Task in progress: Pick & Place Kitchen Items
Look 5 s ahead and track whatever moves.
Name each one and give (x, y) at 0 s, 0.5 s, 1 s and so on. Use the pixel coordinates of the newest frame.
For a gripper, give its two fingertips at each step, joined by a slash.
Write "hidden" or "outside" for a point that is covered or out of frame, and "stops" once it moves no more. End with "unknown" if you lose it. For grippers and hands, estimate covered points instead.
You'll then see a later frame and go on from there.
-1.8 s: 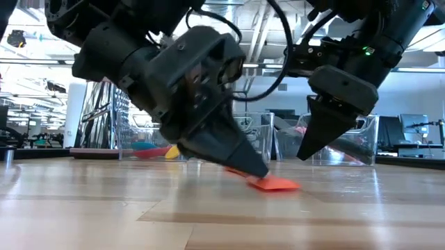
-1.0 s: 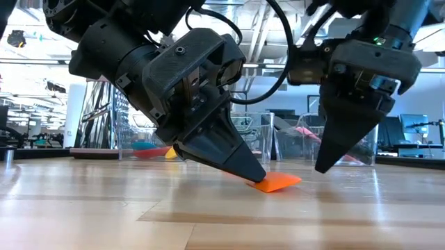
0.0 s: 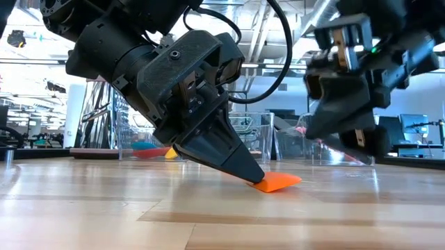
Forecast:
orange spatula: (259, 178) (259, 178) (260, 178) (260, 176) (262, 174) (263, 171) (266, 165) (277, 135) (301, 101) (330, 74) (319, 102)
robot's left gripper: (257, 184)/(257, 184) (258, 184)/(258, 184) (259, 183)/(259, 183) (261, 181)/(261, 181) (263, 179)/(263, 179) (267, 175)/(267, 175) (268, 173)/(268, 173) (261, 106)/(261, 106) (197, 87)/(197, 87) (192, 92)/(192, 92) (192, 92)/(192, 91)
robot's right gripper: (307, 134)/(307, 134) (295, 147)/(301, 158) (264, 156)/(280, 182) (265, 151)/(275, 168) (271, 155)/(280, 173) (268, 152)/(277, 169) (279, 166)/(279, 167) (290, 144)/(290, 145) (309, 74)/(309, 74) (339, 81)/(339, 81) (327, 108)/(327, 108)

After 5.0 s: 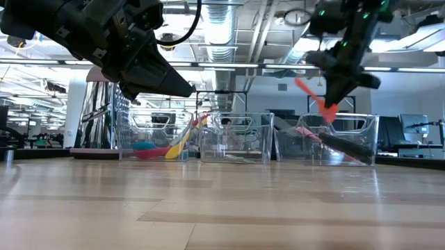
orange spatula: (319, 102) (308, 127) (308, 140) (309, 147) stops
robot's left gripper: (192, 92)/(192, 91) (193, 91)/(193, 91) (193, 91)/(193, 91) (192, 91)/(192, 91) (192, 2)/(192, 2) (129, 1)/(129, 1) (108, 14)/(108, 14) (103, 22)/(103, 22) (99, 37)/(99, 37) (99, 37)/(99, 37) (99, 43)/(99, 43)
robot's right gripper: (327, 108)/(327, 108) (316, 132)/(317, 133) (316, 111)/(323, 114) (308, 51)/(308, 51) (302, 0)/(302, 1) (319, 6)/(319, 6) outside outside outside outside (366, 28)/(366, 28)

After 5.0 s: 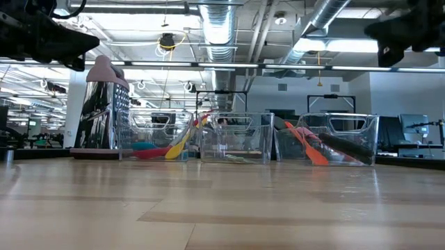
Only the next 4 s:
robot's right gripper: (366, 28)/(366, 28) (364, 51)/(363, 51) stops

